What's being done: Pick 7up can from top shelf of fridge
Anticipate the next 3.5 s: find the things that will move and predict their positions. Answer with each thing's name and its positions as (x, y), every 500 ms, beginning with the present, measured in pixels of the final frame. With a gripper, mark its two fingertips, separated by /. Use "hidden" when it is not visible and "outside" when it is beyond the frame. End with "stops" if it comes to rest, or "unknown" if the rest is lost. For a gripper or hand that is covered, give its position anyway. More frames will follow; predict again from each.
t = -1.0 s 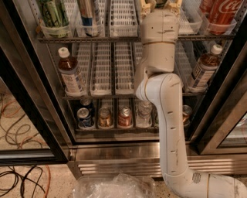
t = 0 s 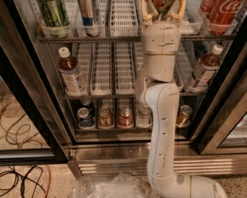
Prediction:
green 7up can: (162, 2) (164, 1) (166, 1) (172, 5) (174, 9) (170, 14) (153, 38) (140, 58)
robot gripper: (147, 0)/(179, 0) (147, 0)/(181, 0) (149, 0)/(185, 0) (153, 0)/(193, 0) (155, 0)/(196, 0) (150, 4)/(191, 0) (132, 33)/(171, 20) (118, 58)/(155, 39)

